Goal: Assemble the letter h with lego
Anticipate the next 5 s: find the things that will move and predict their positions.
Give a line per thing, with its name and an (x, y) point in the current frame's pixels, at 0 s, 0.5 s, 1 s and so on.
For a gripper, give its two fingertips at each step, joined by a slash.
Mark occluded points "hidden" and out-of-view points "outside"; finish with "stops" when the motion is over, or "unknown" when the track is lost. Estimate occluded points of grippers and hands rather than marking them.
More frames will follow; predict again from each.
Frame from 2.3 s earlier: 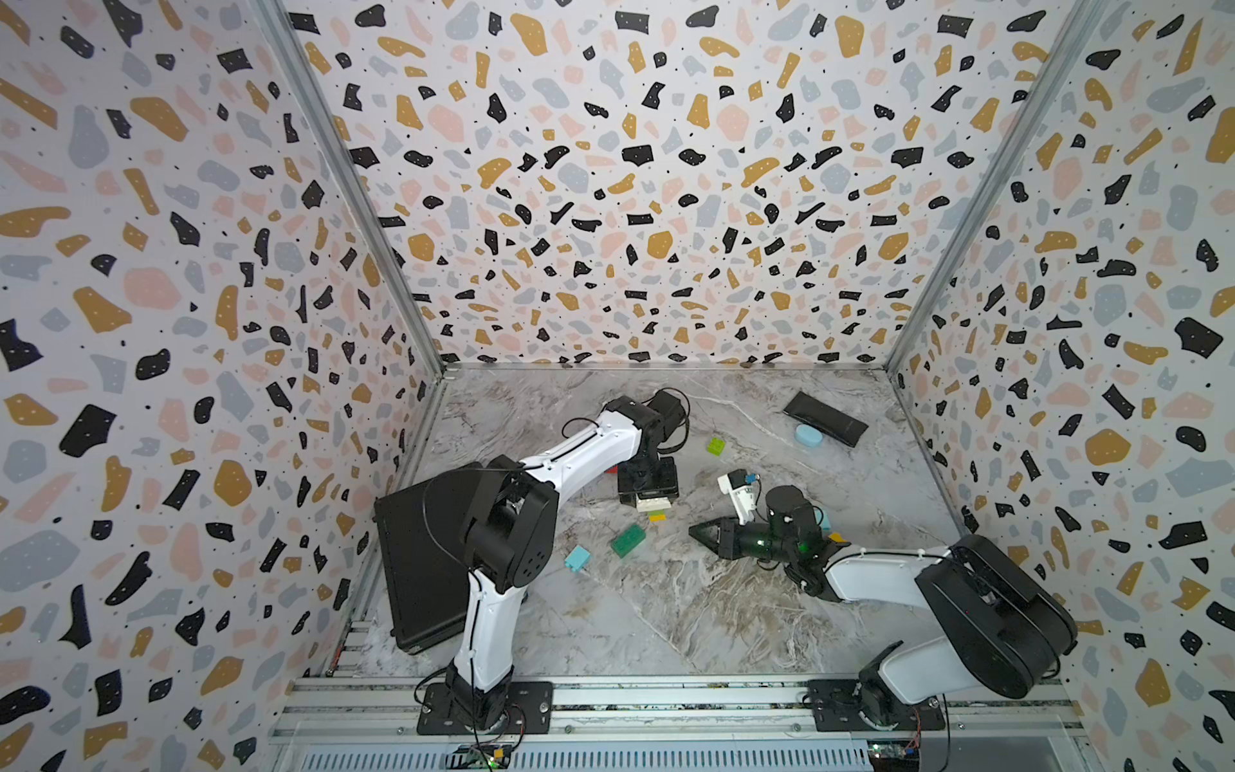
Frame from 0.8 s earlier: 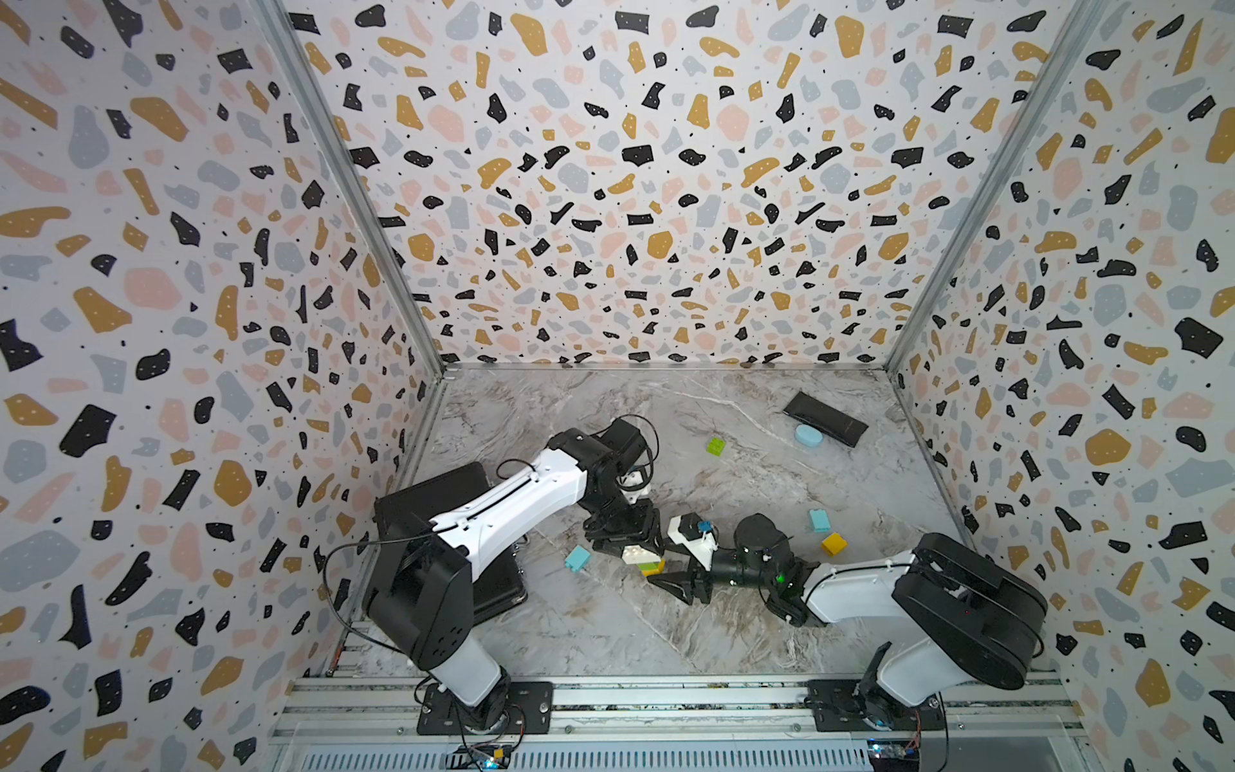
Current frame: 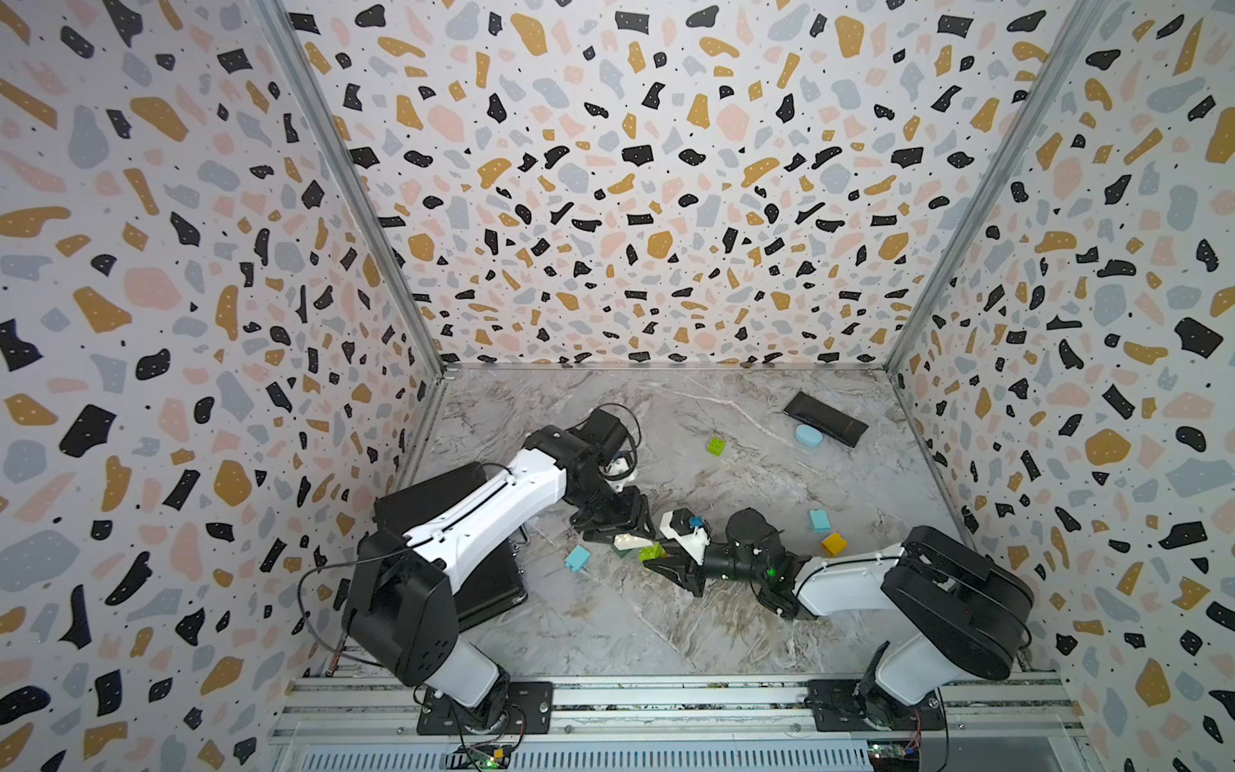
white long lego brick: (633, 542) hidden hidden hidden hidden (671, 569) stops
small yellow lego brick: (646, 558) (650, 571) (646, 575) (654, 579) (662, 583) stops
small lime lego brick: (650, 552) (654, 567) (650, 571) (657, 573) (664, 575) stops
robot's left gripper: (622, 540)/(651, 536) (576, 533)/(608, 530) (574, 537)/(605, 534) (596, 543)/(627, 544) (641, 543)/(674, 548) (660, 563)/(693, 571) (661, 566)/(693, 572) stops
robot's right gripper: (645, 563)/(649, 547) (648, 580)/(653, 566) (643, 584)/(650, 564) (644, 580)/(658, 547) (730, 497)/(768, 486) (778, 508)/(817, 511) (775, 513)/(813, 515) (768, 512)/(806, 514) stops

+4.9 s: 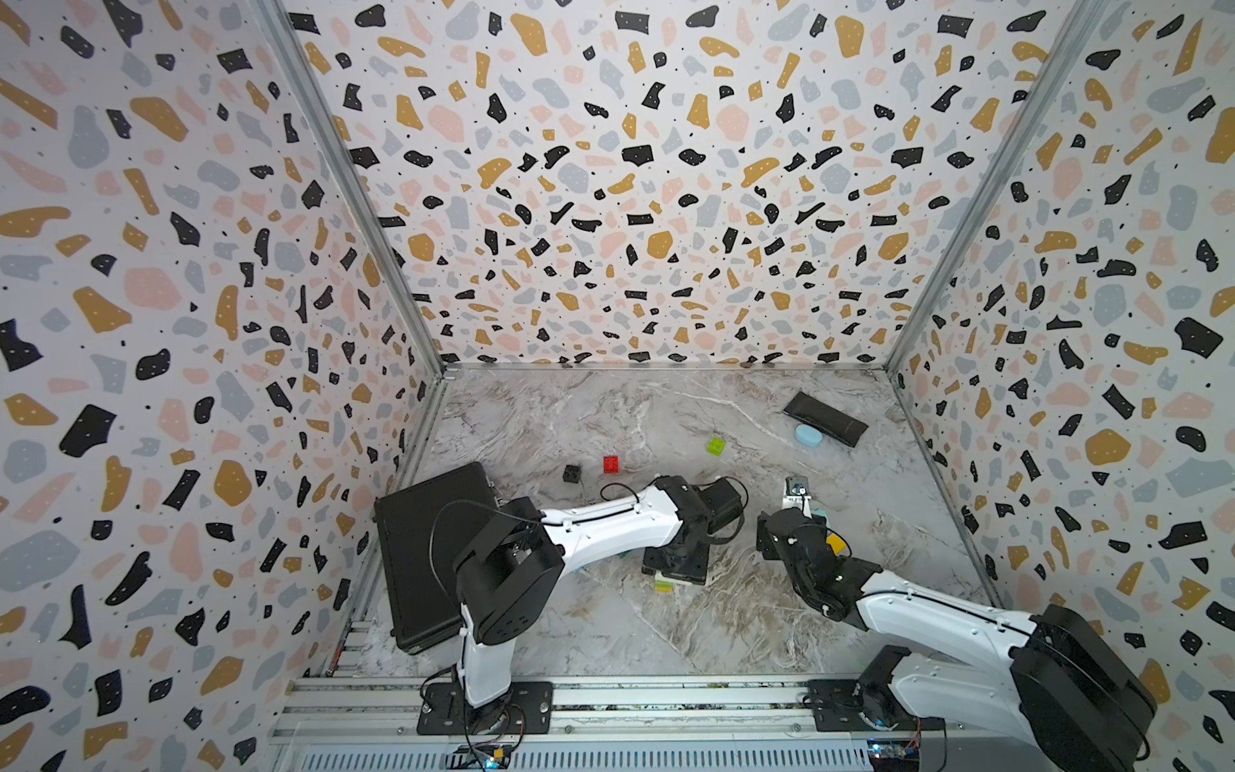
white long lego brick: (671, 577) (671, 577) (672, 577) (673, 577) (683, 523) (689, 527) stops
small yellow lego brick: (662, 587) (664, 587) (664, 587) (664, 587) (675, 535) stops
small lime lego brick: (664, 583) (664, 583) (664, 583) (664, 583) (675, 531) stops
robot's left gripper: (660, 573)/(692, 579) (660, 575)/(692, 581) (661, 578)/(692, 585) (658, 571)/(690, 578) (670, 521)/(701, 522) (676, 524)/(707, 526) stops

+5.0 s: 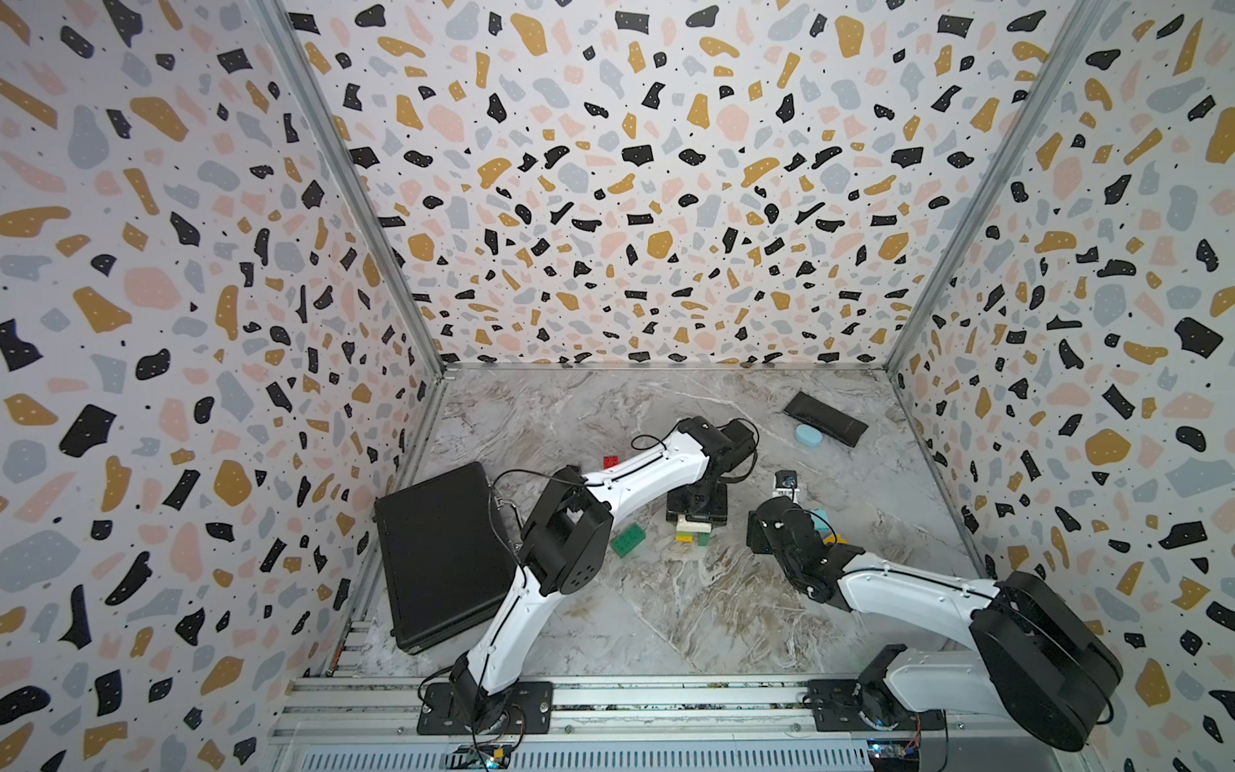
robot's left gripper: (681, 524)/(711, 526) (679, 527)/(709, 530) (677, 527)/(708, 530) (676, 527)/(707, 530) (673, 529)/(703, 528) (673, 529)/(703, 529) (662, 527)/(706, 527) (636, 489)/(690, 490) (513, 522)/(570, 518) (491, 518)/(549, 509) (492, 519)/(550, 510)
robot's right gripper: (752, 514)/(785, 515) (752, 513)/(784, 515) (751, 512)/(783, 513) (751, 512)/(783, 513) (750, 514)/(778, 514) (747, 514)/(775, 515) (745, 512)/(779, 513) (757, 506)/(795, 509) (713, 474)/(745, 476) (614, 446)/(648, 443) (603, 459)/(637, 453)

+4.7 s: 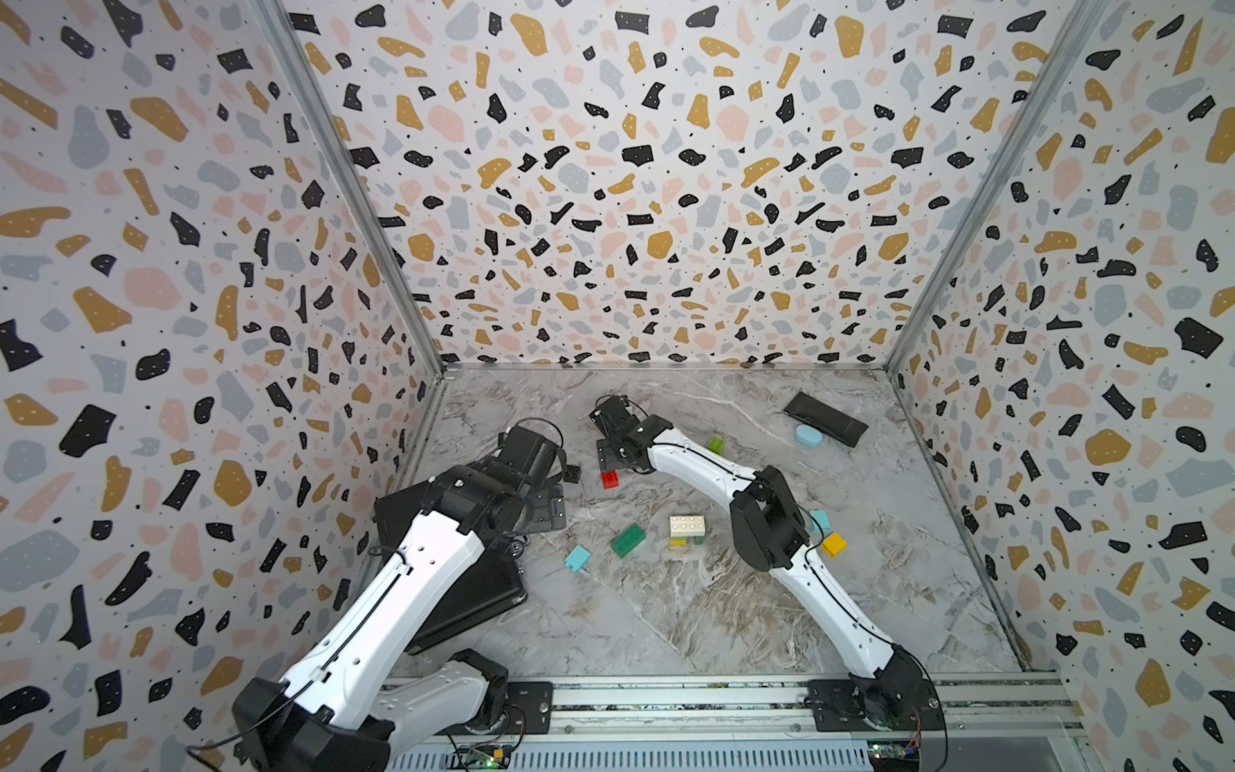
small red lego brick: (610, 479) (610, 484) (610, 490) hidden hidden hidden (695, 481) stops
robot's right gripper: (606, 456)/(640, 451) (603, 467)/(637, 459) (585, 480)/(616, 468) (599, 485)/(618, 478) (660, 481)/(675, 479) (681, 478)/(706, 476) (696, 439)/(729, 444) (704, 436)/(733, 445) (708, 440)/(725, 445) (708, 441)/(721, 444) (693, 454)/(708, 455)

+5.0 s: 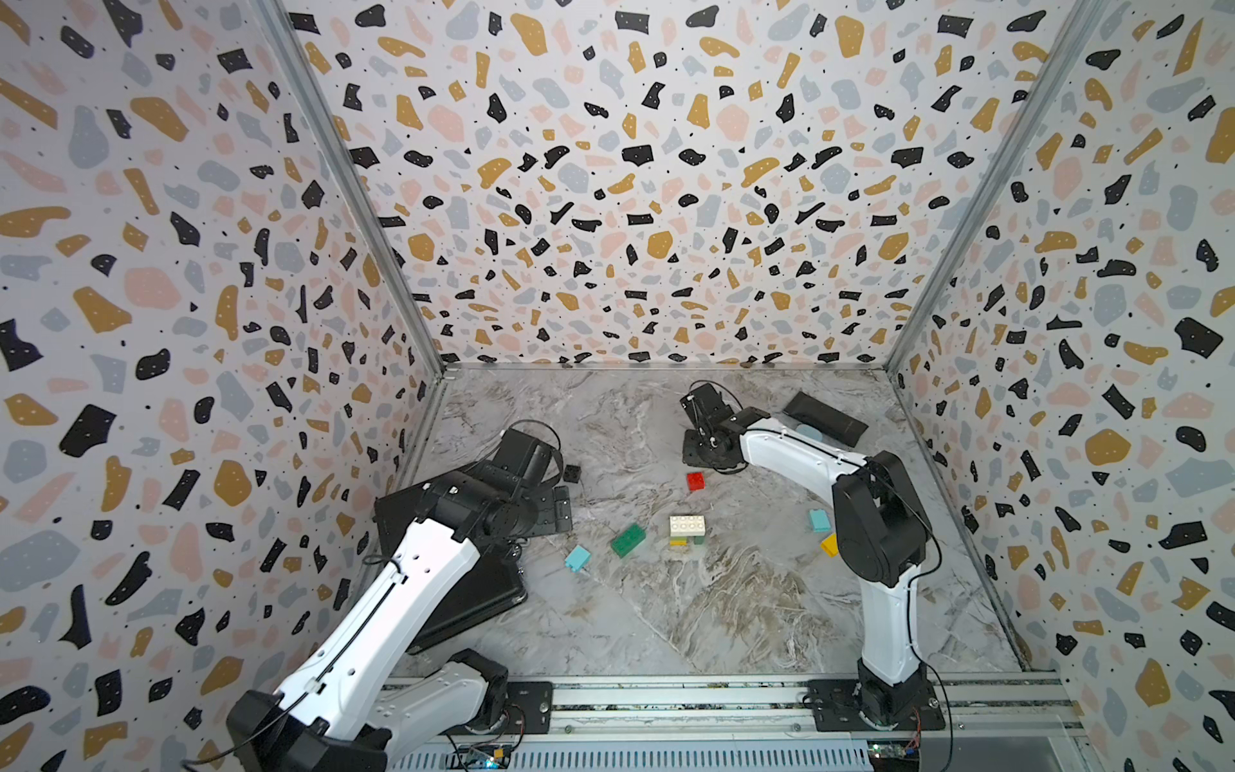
robot's right gripper: (693, 454)/(708, 455) (689, 467)/(703, 466) stops

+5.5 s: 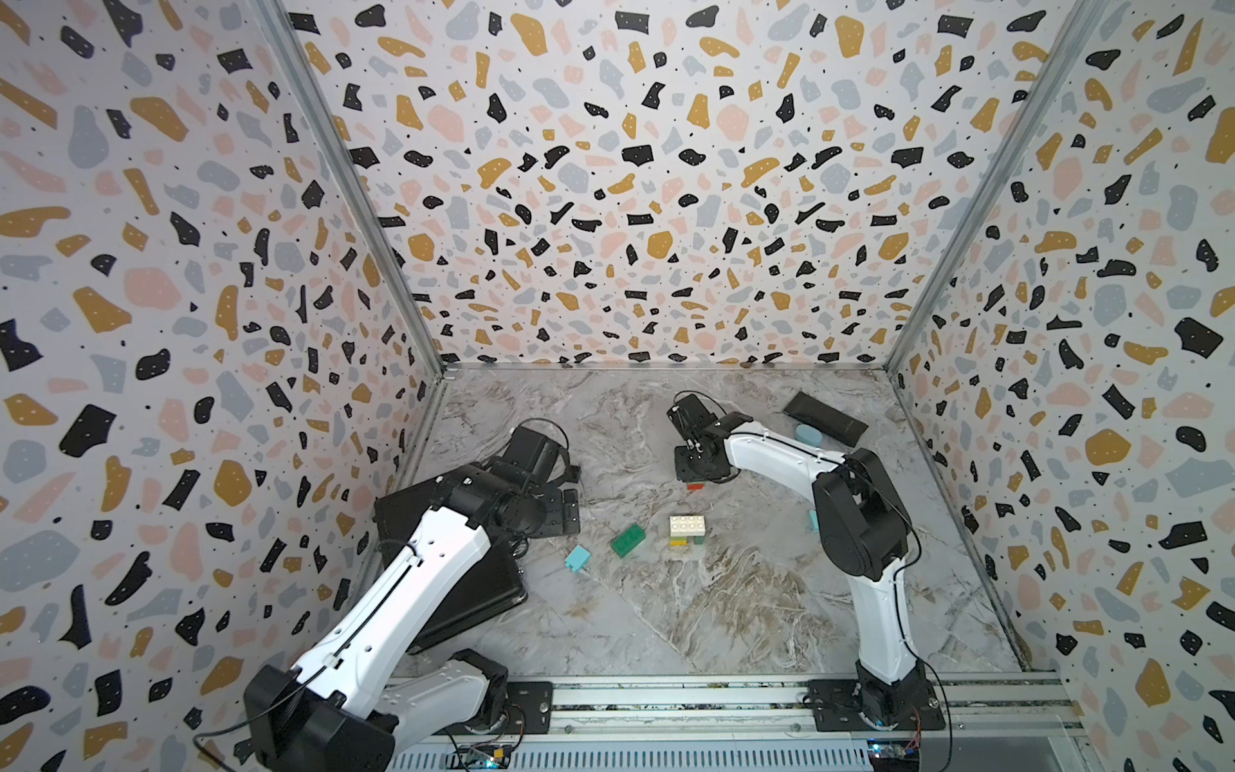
robot's left gripper: (515, 524)/(570, 517) (515, 524)/(571, 517) (515, 523)/(571, 516) (516, 522)/(571, 515) (517, 522)/(572, 515) (517, 522)/(572, 515) (515, 521)/(570, 514) (513, 521)/(569, 514) (533, 525)/(586, 521) (563, 467)/(602, 468) (560, 473)/(588, 473)
robot's right gripper: (685, 473)/(699, 473) (680, 485)/(710, 484) (681, 471)/(703, 471) (695, 467)/(695, 467) (697, 469)/(697, 469) (696, 470)/(696, 470) (693, 469)/(694, 469) (682, 458)/(698, 456) (743, 492)/(775, 494) (767, 491)/(798, 502) (764, 494)/(792, 507)

